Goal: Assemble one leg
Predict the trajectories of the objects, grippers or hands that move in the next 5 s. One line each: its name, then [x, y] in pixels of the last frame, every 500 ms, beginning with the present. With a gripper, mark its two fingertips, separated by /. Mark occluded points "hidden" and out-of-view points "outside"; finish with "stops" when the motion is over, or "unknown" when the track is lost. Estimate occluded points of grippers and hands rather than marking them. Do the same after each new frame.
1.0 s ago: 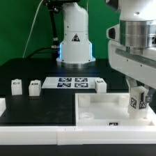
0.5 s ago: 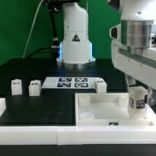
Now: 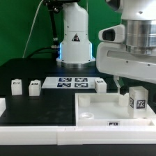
white table leg with tags: [138, 103] [138, 103] [137, 103] [137, 103] [138, 102] [138, 103] [138, 103] [138, 104] [138, 104] [137, 105] [128, 105]
white square tabletop: [112, 111] [112, 111] [112, 111] [112, 110] [112, 109] [112, 109] [112, 110] [111, 111] [111, 111] [111, 112] [104, 110]
gripper: [125, 95]/[155, 101] [123, 98]/[153, 97] [131, 98]/[144, 97] [131, 96]/[144, 99] [134, 94]/[141, 100] [135, 94]/[140, 101] [129, 92]/[152, 103] [124, 96]/[155, 98] [128, 98]/[150, 97] [130, 98]/[144, 97] [121, 96]/[134, 99]

